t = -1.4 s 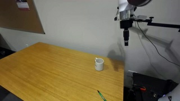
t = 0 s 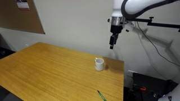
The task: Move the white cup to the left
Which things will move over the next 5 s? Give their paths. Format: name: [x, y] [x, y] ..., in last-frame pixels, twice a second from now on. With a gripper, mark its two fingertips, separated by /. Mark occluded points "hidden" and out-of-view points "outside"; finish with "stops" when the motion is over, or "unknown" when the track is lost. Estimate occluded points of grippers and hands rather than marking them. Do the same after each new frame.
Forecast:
gripper: [114, 44]/[111, 49] [108, 48]/[105, 53] [107, 51]/[104, 57] [105, 54]/[103, 60] [104, 57]/[103, 62] [103, 57]/[104, 63] [102, 58]/[102, 65] [100, 60]/[101, 66] [100, 61]/[101, 67] stops

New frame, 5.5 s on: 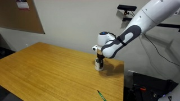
white cup: [99, 64] [99, 64] [99, 64] [99, 64] [98, 65] [96, 68] [93, 70] [92, 71] stops
gripper: [99, 62]/[100, 68] [100, 64]/[100, 67] [100, 65]/[100, 66] [100, 66]/[100, 66] [99, 67]/[99, 67] [97, 69]/[97, 70] [95, 71]/[96, 72] [94, 72]/[95, 73] [94, 73]/[95, 73] [94, 72]/[94, 74] [92, 69]/[95, 74]

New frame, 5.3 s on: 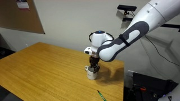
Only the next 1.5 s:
gripper: [91, 67]/[94, 73] [91, 62]/[95, 68] [92, 55]/[96, 62] [98, 50]/[101, 57]

